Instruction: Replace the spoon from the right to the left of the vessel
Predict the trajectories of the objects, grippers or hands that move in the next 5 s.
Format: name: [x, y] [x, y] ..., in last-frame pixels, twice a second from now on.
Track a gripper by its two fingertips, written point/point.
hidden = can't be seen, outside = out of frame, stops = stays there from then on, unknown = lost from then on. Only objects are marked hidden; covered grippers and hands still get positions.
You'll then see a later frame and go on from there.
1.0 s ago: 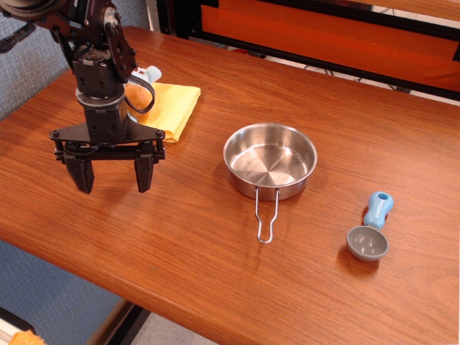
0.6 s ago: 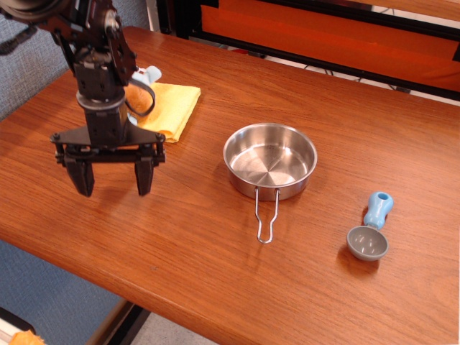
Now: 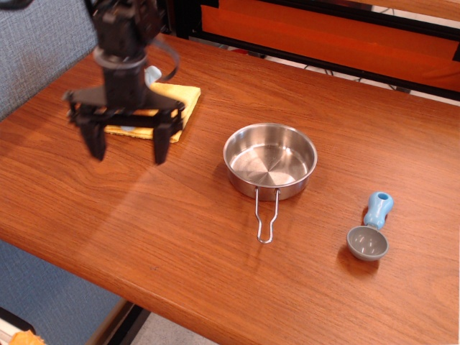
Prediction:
blue-handled gray spoon: [371, 227] [371, 227] [371, 227] [371, 227] [371, 227] [370, 227] [357, 211] [291, 184] [203, 167] [179, 162] [180, 165]
black robot gripper: [99, 160]/[160, 163] [204, 142]/[267, 155] [306, 177]/[371, 195] [353, 206]/[415, 227] [353, 219]/[401, 237] [353, 224]/[388, 237] [342, 208]/[371, 217] [276, 182]/[306, 188] [187, 167]/[217, 169] [166, 165]/[192, 165] [169, 168]/[195, 170]

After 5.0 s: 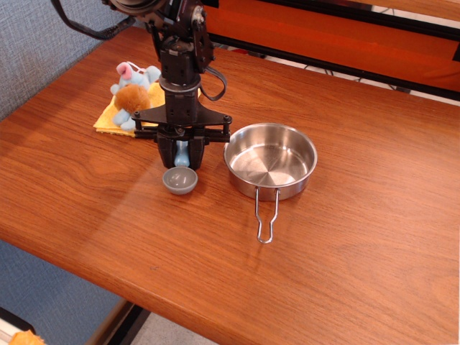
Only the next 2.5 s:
black robot gripper: [169, 168]/[195, 170] [148, 165]/[195, 167] [155, 153]/[210, 159] [200, 150]/[262, 162] [308, 129]/[383, 152] [376, 126]/[453, 151]

